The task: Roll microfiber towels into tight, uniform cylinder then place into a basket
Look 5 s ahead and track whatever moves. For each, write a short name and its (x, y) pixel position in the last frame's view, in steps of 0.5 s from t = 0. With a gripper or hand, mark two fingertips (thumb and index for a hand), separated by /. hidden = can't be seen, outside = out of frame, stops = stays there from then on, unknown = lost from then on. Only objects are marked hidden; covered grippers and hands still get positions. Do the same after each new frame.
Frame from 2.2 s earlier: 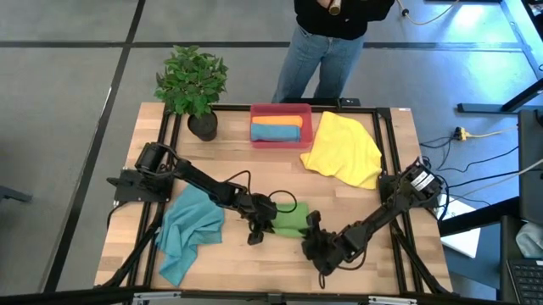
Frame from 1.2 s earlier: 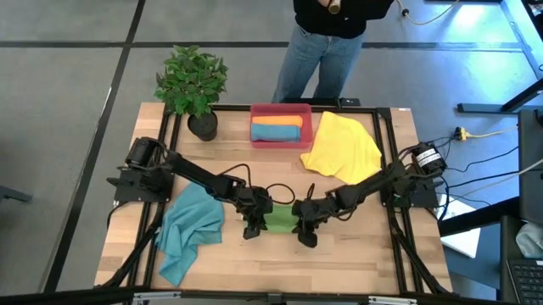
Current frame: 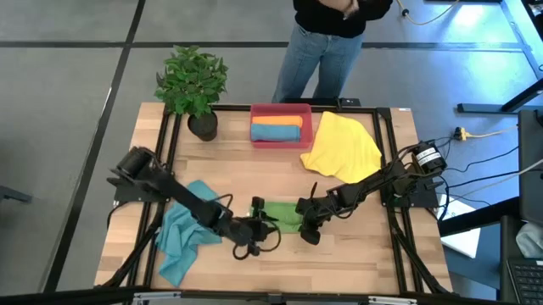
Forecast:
hand on the left: (346, 3)/(350, 9) outside (326, 25)/(326, 41) outside outside outside (332, 0)/(330, 4) stops
hand on the right: outside (317, 44)/(321, 53) (347, 40)/(344, 61) (389, 10)/(395, 16) outside outside outside outside outside outside outside
robot's left gripper: (279, 221)/(278, 228) (278, 227)/(278, 227) (275, 225)/(275, 225) (275, 225)/(275, 225) (275, 225)/(275, 225) (275, 223)/(274, 228) (270, 225)/(268, 233) (270, 221)/(268, 229) (270, 219)/(268, 224) (269, 225)/(269, 225) (269, 230)/(269, 230)
robot's right gripper: (302, 231)/(302, 231) (301, 231)/(302, 231) (300, 234)/(300, 229) (299, 234)/(298, 223) (293, 230)/(293, 227) (293, 221)/(293, 221) (293, 221)/(293, 221) (293, 221)/(293, 221) (293, 222)/(293, 221) (295, 221)/(295, 219) (300, 221)/(300, 219)

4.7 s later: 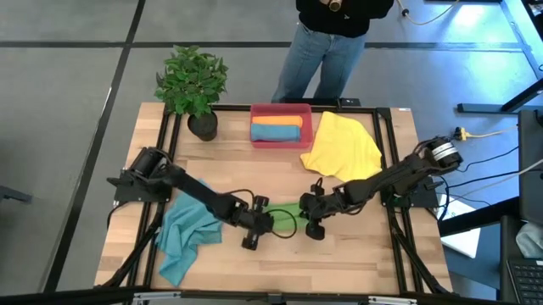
green towel: (281, 216) (277, 214) (272, 213) (270, 213) (268, 214) (266, 215) (266, 219) (266, 224) stops
robot's left gripper: (269, 227)/(269, 228) (269, 231)/(269, 231) (261, 227)/(261, 227) (258, 226)/(258, 226) (256, 228)/(256, 228) (256, 228)/(256, 228) (254, 232)/(254, 232) (249, 241)/(249, 241) (254, 226)/(253, 231) (250, 208)/(248, 217) (266, 233)/(263, 241)
robot's right gripper: (300, 217)/(300, 216) (301, 232)/(300, 229) (296, 239)/(294, 226) (290, 222)/(288, 210) (285, 214)/(283, 203) (289, 217)/(288, 211) (292, 236)/(292, 236) (290, 235)/(290, 235) (289, 230)/(289, 230) stops

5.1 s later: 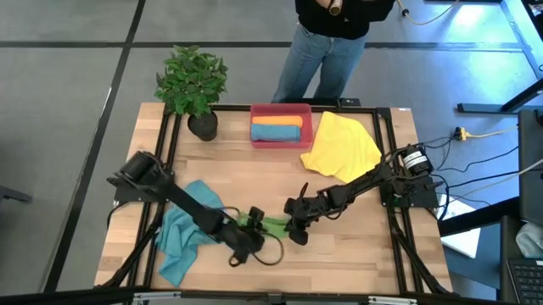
hand on the left: (330, 2)/(327, 8) (330, 2)/(327, 8) (330, 2)/(327, 8) (331, 2)/(328, 8) (351, 6)/(355, 16) (315, 13)/(317, 24) (261, 27)/(260, 43) (257, 41)/(257, 65) (258, 40)/(258, 60) (260, 39)/(259, 55) (263, 29)/(263, 43)
hand on the right: outside outside outside outside (363, 2)/(356, 8) (358, 16)/(351, 23) (344, 30)/(337, 39) (323, 28)/(320, 40) (311, 23)/(311, 37) (299, 19)/(301, 35) (284, 16)/(283, 32)
robot's left gripper: (268, 232)/(265, 240) (265, 225)/(262, 237) (263, 223)/(260, 235) (263, 220)/(262, 225) (262, 220)/(262, 220) (263, 223)/(263, 223) (264, 226)/(264, 227) stops
robot's right gripper: (288, 229)/(288, 229) (288, 230)/(288, 229) (288, 230)/(288, 229) (288, 227)/(288, 226) (292, 233)/(290, 220) (286, 231)/(285, 216) (288, 228)/(286, 216) (291, 234)/(288, 220) (288, 234)/(285, 220) (293, 233)/(291, 220) (292, 230)/(291, 220)

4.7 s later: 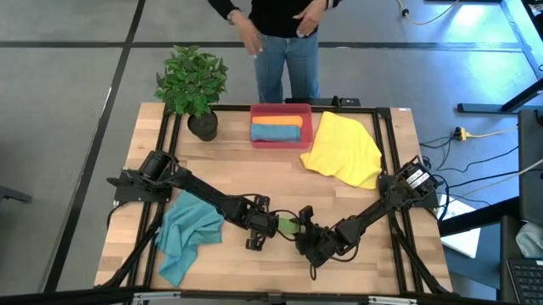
green towel: (275, 224) (274, 224) (273, 223) (272, 222) (272, 222) (273, 215) (275, 182) (281, 144) (281, 132) (282, 135) (281, 140)
hand on the left: (260, 38)/(260, 53) (265, 23)/(266, 36) (255, 19)/(250, 36) (244, 21)/(236, 39) (244, 28)/(246, 40) outside outside outside outside (317, 0)/(311, 6) (322, 0)/(315, 6)
hand on the right: (294, 17)/(298, 34) (277, 15)/(273, 31) (284, 20)/(282, 39) (296, 28)/(298, 48) (299, 32)/(306, 46) (297, 28)/(301, 47) (302, 20)/(304, 38) (305, 6)/(305, 21) (317, 1)/(315, 10) (323, 0)/(322, 6) (327, 0)/(327, 5)
robot's left gripper: (265, 227)/(265, 228) (265, 227)/(264, 228) (259, 222)/(258, 228) (249, 219)/(248, 225) (241, 215)/(240, 220) (244, 214)/(244, 214) (251, 177)/(251, 177) (260, 144)/(260, 144) (265, 131)/(265, 131) (265, 138)/(265, 138) (261, 140)/(260, 145)
robot's right gripper: (293, 232)/(291, 220) (292, 227)/(291, 221) (292, 225)/(291, 224) (292, 226)/(292, 225) (293, 226)/(293, 225) (293, 226)/(293, 225) (299, 188)/(299, 187) (306, 146)/(307, 145) (305, 131)/(305, 130) (308, 138)/(308, 138) (302, 144)/(304, 135)

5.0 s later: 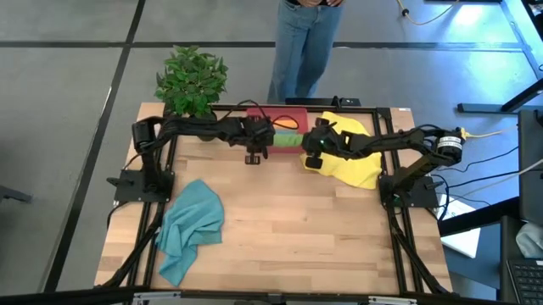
yellow towel: (344, 151) (344, 151) (344, 151) (344, 151) (344, 151) (344, 151) (343, 151) (343, 152) (339, 155) (333, 177) (324, 197)
hand on the left: (322, 0)/(315, 6) (321, 3)/(312, 11) (327, 13)/(327, 24) (327, 15)/(326, 25) (327, 17)/(325, 26) stops
hand on the right: (327, 0)/(327, 5) (328, 1)/(327, 8) (317, 3)/(318, 15) (315, 6)/(315, 18) (313, 10)/(311, 20) stops
robot's left gripper: (261, 140)/(260, 145) (252, 133)/(251, 142) (251, 146)/(252, 156) (247, 171)/(247, 181) (245, 165)/(246, 175) (245, 169)/(246, 179) (245, 172)/(245, 181) (245, 174)/(245, 183) (244, 179)/(243, 188) (244, 179)/(243, 188) (257, 188)/(256, 199)
robot's right gripper: (302, 144)/(304, 135) (302, 144)/(304, 132) (309, 161)/(309, 153) (317, 181)/(317, 176) (316, 179)/(317, 174) (304, 177)/(307, 168) (305, 170)/(311, 161) (305, 171)/(310, 164) (305, 173)/(307, 170) (299, 183)/(299, 183) (289, 189)/(289, 189)

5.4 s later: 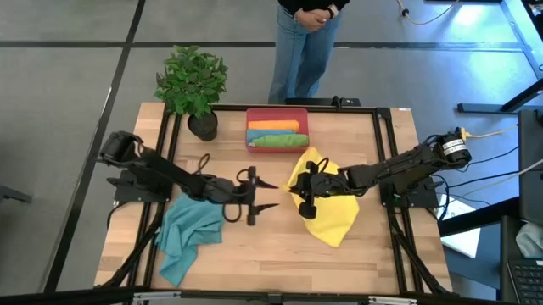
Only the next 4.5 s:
hand on the left: (324, 19)/(322, 28) (324, 19)/(322, 28) (325, 19)/(322, 28) (325, 19)/(322, 28) (322, 19)/(318, 28) (298, 24)/(295, 33) (268, 27)/(267, 37) (246, 20)/(245, 30) (244, 14)/(244, 24) (251, 14)/(252, 25)
hand on the right: (311, 11)/(306, 21) (310, 11)/(306, 21) (310, 11)/(306, 21) (311, 11)/(306, 21) (307, 12)/(303, 22) (287, 16)/(284, 26) (260, 19)/(260, 29) outside outside outside
robot's left gripper: (278, 189)/(278, 204) (281, 182)/(283, 196) (283, 185)/(283, 196) (283, 192)/(283, 195) (287, 202)/(287, 202) (284, 201)/(284, 201) (283, 201)/(283, 201) stops
robot's right gripper: (289, 191)/(289, 191) (289, 195)/(289, 195) (291, 201)/(291, 201) (291, 201)/(291, 201) (297, 200)/(298, 195) (317, 216)/(319, 208) (347, 254)/(347, 246) (346, 254)/(346, 247) (345, 257)/(345, 250) (347, 256)/(347, 255)

